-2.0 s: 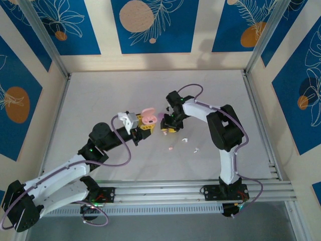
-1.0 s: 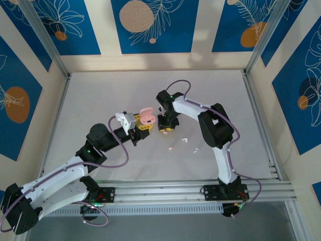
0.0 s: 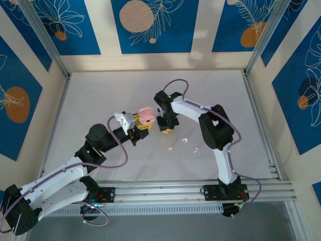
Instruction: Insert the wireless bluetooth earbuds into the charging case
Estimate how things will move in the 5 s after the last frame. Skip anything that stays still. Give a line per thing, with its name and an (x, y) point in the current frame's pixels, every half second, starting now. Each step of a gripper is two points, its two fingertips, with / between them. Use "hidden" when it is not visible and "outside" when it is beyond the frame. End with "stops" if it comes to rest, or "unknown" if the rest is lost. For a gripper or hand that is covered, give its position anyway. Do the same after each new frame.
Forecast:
pink charging case: (146, 116) (146, 115) (150, 117) (154, 117) stops
pink earbud: (166, 133) (172, 112) (171, 110) (165, 114) (158, 118) (155, 118) stops
robot's left gripper: (148, 117)/(152, 123) (148, 117)/(151, 123) (151, 119)/(155, 124) (156, 118)/(160, 123) stops
robot's right gripper: (164, 130)/(166, 130) (170, 109)/(171, 110) (172, 104)/(172, 106) (162, 111)/(162, 112) (155, 115)/(156, 115) (153, 115)/(155, 115) (151, 115)/(153, 115) (151, 116)/(153, 116) (152, 116)/(155, 117) stops

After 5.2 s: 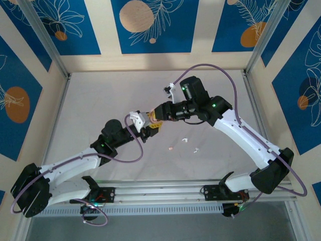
pink charging case: (156, 116) (156, 116) (156, 116) (153, 115) (150, 114) stops
pink earbud: (153, 118) (154, 118) (155, 118) (170, 138) (186, 162) (192, 168) stops
robot's left gripper: (158, 116)/(161, 122) (158, 117)/(161, 123) (158, 117)/(161, 123) (158, 117)/(162, 123) (150, 115)/(154, 121) stops
robot's right gripper: (153, 116)/(157, 116) (154, 116)/(158, 116) (155, 116)/(158, 116) (156, 117)/(159, 117) (185, 117)/(190, 119) (189, 162)/(196, 164) (192, 166)/(200, 168) (189, 162)/(197, 166) (189, 165)/(196, 168) (184, 167)/(191, 169) (188, 164)/(195, 166)

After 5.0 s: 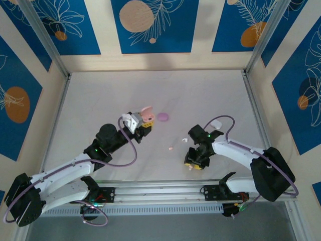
pink charging case: (148, 114) (148, 115) (149, 115) (153, 117) (159, 120) (165, 122) stops
pink earbud: (191, 168) (190, 168) (188, 166) (183, 156) (174, 139) (167, 125) (166, 125) (164, 124) stops
robot's left gripper: (148, 116)/(152, 121) (148, 116)/(153, 121) (148, 116)/(153, 121) (153, 120)/(157, 125) (163, 124)/(166, 130) (165, 123)/(168, 129) (165, 123)/(169, 128) (165, 122)/(168, 128) (165, 122)/(168, 127) stops
robot's right gripper: (188, 164)/(195, 166) (187, 164)/(193, 166) (188, 165)/(191, 166) (182, 147)/(185, 148) (171, 123)/(174, 124) (165, 123)/(168, 123) (164, 123)/(167, 123) (162, 123)/(166, 123) (162, 122)/(166, 122) stops

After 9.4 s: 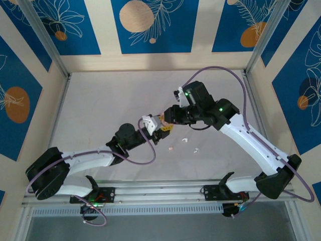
pink charging case: (166, 118) (166, 118) (166, 118) (167, 119) (161, 118) (148, 115) stops
pink earbud: (164, 121) (164, 121) (164, 121) (165, 121) (159, 120) (146, 118) stops
robot's left gripper: (168, 119)/(172, 125) (168, 119)/(172, 125) (169, 119)/(172, 125) (169, 120)/(173, 126) (166, 118)/(170, 123) (148, 114)/(153, 119) (146, 116)/(151, 121) stops
robot's right gripper: (165, 118)/(169, 118) (165, 118)/(168, 119) (166, 121)/(169, 121) (165, 121)/(169, 121) (175, 119)/(180, 119) (177, 141)/(182, 143) (165, 143)/(171, 143) (165, 144)/(171, 143) (169, 148)/(174, 147) stops

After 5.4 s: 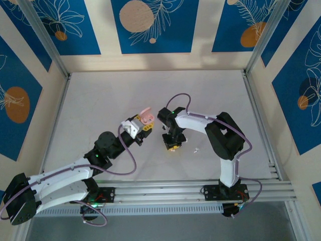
pink charging case: (147, 116) (152, 120) (159, 123) (161, 123) stops
pink earbud: (145, 119) (150, 123) (157, 126) (159, 126) (160, 126) (160, 126) (160, 126) (160, 126) hidden hidden hidden
pink earbud: (173, 150) hidden (168, 120) (167, 123) (167, 124) (166, 125) (166, 125) (166, 125) hidden hidden hidden
robot's left gripper: (147, 116)/(152, 122) (152, 119)/(156, 125) (160, 123)/(164, 129) (163, 122)/(167, 129) (164, 123)/(167, 129) (165, 124)/(168, 130) (165, 124)/(168, 130) (165, 123)/(168, 130) (165, 122)/(168, 129) (165, 121)/(168, 127) (165, 119)/(169, 126)
robot's right gripper: (171, 149)/(174, 148) (173, 122)/(176, 122) (167, 117)/(168, 117) (165, 120)/(167, 120) (166, 122)/(168, 122) (164, 123)/(167, 123) (166, 122)/(170, 122) (170, 114)/(175, 114) (161, 112)/(167, 114) (163, 123)/(166, 126) (165, 123)/(165, 124)

